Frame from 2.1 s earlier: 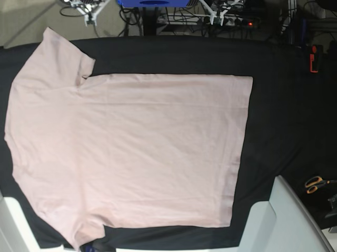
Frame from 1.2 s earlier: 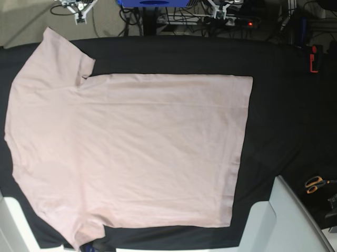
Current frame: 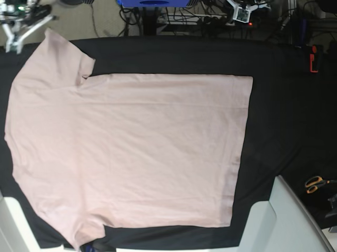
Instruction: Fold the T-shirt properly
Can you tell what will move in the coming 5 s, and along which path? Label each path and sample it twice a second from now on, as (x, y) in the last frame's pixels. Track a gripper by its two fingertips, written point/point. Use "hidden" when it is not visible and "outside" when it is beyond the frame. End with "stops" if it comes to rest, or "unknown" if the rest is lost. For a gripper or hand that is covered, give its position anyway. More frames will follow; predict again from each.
pale pink T-shirt: (119, 144) (119, 144) (119, 144) (119, 144) (119, 144) (119, 144) (119, 144) (119, 144) (118, 144) (119, 150) (121, 160)
robot's left gripper: (231, 20)/(231, 20) (269, 64)/(264, 64) (284, 66)/(279, 66) (283, 65)/(278, 65) (282, 65)/(278, 65) (275, 65)/(263, 71) (264, 72)/(253, 79) (249, 83)/(241, 88) (237, 87)/(236, 87) (233, 109)/(233, 110) (233, 134)/(232, 135)
robot's right gripper: (29, 25)/(29, 25) (36, 64)/(29, 65) (36, 63)/(22, 55) (38, 66)/(26, 56) (48, 63)/(43, 60) (48, 58)/(47, 58) (48, 57)/(47, 57) (48, 57)/(47, 57) (45, 58)/(45, 58) (27, 98)/(27, 98) (39, 133)/(38, 132)

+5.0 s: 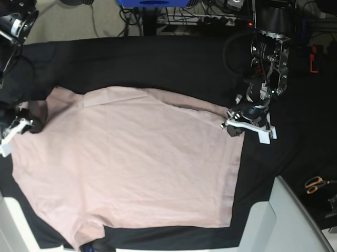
pale pink T-shirt: (121, 160) (120, 168) (120, 171) (119, 174) (118, 176) stops
robot's left gripper: (233, 134)/(232, 135) (235, 147)/(234, 148) (237, 150)/(236, 151) (238, 147)/(238, 148) (240, 159)/(239, 159) (243, 157)/(242, 157) (250, 176)/(242, 181) (256, 135)/(247, 139) (260, 112)/(253, 117) (258, 111)/(250, 116) (247, 109)/(241, 116)
robot's right gripper: (39, 133)/(38, 132) (44, 150)/(44, 149) (39, 159)/(39, 159) (34, 163)/(34, 163) (30, 170)/(30, 170) (30, 174)/(30, 174) (21, 188)/(11, 176) (1, 130)/(2, 114) (5, 141)/(9, 123) (14, 142)/(15, 133) (16, 136)/(16, 135)

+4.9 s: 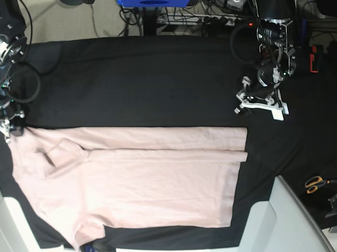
pale pink T-shirt: (121, 177) (121, 177) (121, 177) (121, 177) (121, 177) (120, 167) (125, 146) (125, 127) (125, 118) (126, 111) (126, 109)
robot's left gripper: (248, 109)/(242, 114) (251, 118)/(241, 132) (245, 132)/(236, 147) (236, 137)/(228, 152) (230, 138)/(230, 138) (232, 126)/(232, 126) (243, 100)/(243, 100) (245, 87)/(244, 88) (246, 73)/(245, 73) (245, 59)/(244, 59) (245, 60)/(244, 60)
robot's right gripper: (16, 136)/(16, 136) (17, 133)/(17, 133) (16, 133)/(16, 133) (16, 133)/(16, 133) (16, 133)/(16, 133) (9, 126)/(9, 125) (11, 103)/(11, 102) (8, 79)/(7, 78) (9, 71)/(9, 70) (9, 66)/(9, 66) (11, 63)/(11, 62)

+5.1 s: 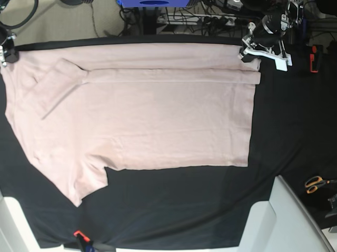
robot's left gripper: (245, 60)/(244, 60) (262, 51)/(254, 58) (317, 74)/(311, 83) (294, 127)/(284, 133) (291, 121)/(282, 127) (290, 120)/(281, 126) (290, 121)/(281, 127) (282, 113)/(272, 119) (282, 114)/(271, 120) (284, 115)/(274, 121) (284, 115)/(274, 121)
robot's right gripper: (11, 63)/(11, 62) (9, 57)/(9, 44) outside (23, 153)/(9, 147) (24, 141)/(14, 138) (22, 143)/(22, 142) (16, 142)/(15, 142) (18, 133)/(18, 133) (30, 134)/(14, 132) (36, 155)/(18, 150) (35, 146)/(26, 143)

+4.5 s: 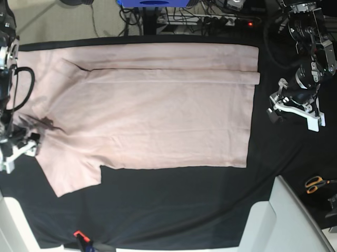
robot's left gripper: (284, 115)/(274, 121) (284, 115)/(274, 121) (282, 148)/(273, 156) (270, 152)/(255, 165) (258, 159)/(239, 169) (246, 162)/(230, 170) (245, 160)/(244, 160) (242, 164)/(242, 165) (247, 168)/(247, 169) (247, 165)/(247, 165) (251, 160)/(250, 160)
robot's right gripper: (36, 155)/(18, 150) (35, 146)/(26, 143) (32, 145)/(31, 144) (32, 144)/(31, 144) (32, 144)/(31, 144) (31, 144)/(31, 144) (32, 144)/(31, 144) (30, 149)/(29, 149) (27, 157)/(26, 157) (32, 160)/(31, 160) (26, 162)/(25, 162)

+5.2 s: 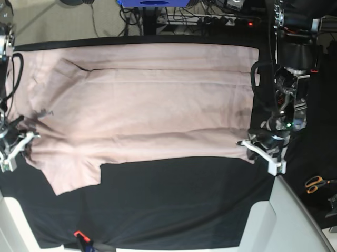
pale pink T-shirt: (125, 107) (124, 99) (123, 96) (123, 95) (123, 95) (123, 96) (124, 96) (125, 96) (127, 97) (129, 99) (127, 95)
robot's left gripper: (252, 157)/(251, 157) (253, 134)/(252, 134) (250, 129)/(249, 129) (248, 125)/(247, 125) (248, 124)/(247, 124) (248, 125)/(247, 125) (249, 131)/(248, 131) (247, 135)/(246, 135) (250, 147)/(250, 147) (251, 147)/(250, 147) (254, 146)/(253, 147)
robot's right gripper: (28, 158)/(28, 158) (28, 141)/(27, 141) (35, 160)/(15, 163) (53, 167)/(34, 166) (53, 156)/(34, 156) (45, 162)/(45, 162) (48, 175)/(48, 175) (35, 159)/(34, 159) (32, 176)/(32, 176) (46, 171)/(45, 171) (43, 174)/(42, 174)

